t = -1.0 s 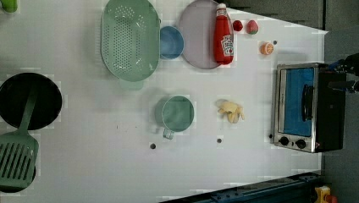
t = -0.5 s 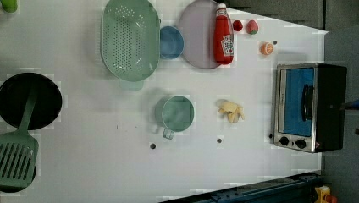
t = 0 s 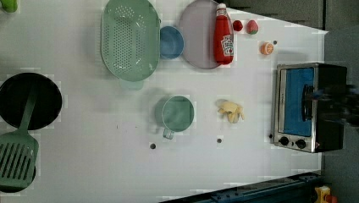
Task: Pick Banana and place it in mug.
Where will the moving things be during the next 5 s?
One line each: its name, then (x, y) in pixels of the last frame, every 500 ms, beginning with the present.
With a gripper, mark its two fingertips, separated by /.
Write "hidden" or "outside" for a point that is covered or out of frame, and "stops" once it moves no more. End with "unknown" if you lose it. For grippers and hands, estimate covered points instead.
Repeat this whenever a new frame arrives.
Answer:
peeled toy banana: (231, 111) (231, 111) (231, 111) (231, 111) (231, 112) (234, 112) (268, 105) (301, 110) (264, 118) (226, 117) (194, 115)
black robot gripper: (306, 96)/(322, 117) (253, 113)/(268, 119) (236, 109)/(243, 110) (228, 108)/(233, 109) (224, 112)/(227, 112) (230, 112)/(233, 113) (264, 105)/(268, 107) (297, 110)/(300, 111) (259, 118)/(263, 119) (222, 117)/(225, 118) (189, 115)/(192, 117)

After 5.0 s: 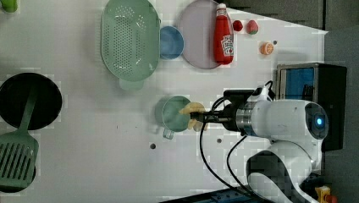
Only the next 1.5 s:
peeled toy banana: (194, 115) (189, 120) (181, 119) (175, 112)
black robot gripper: (190, 115)/(192, 116) (183, 121)/(186, 122) (194, 121)/(200, 123) (262, 101)/(280, 109)

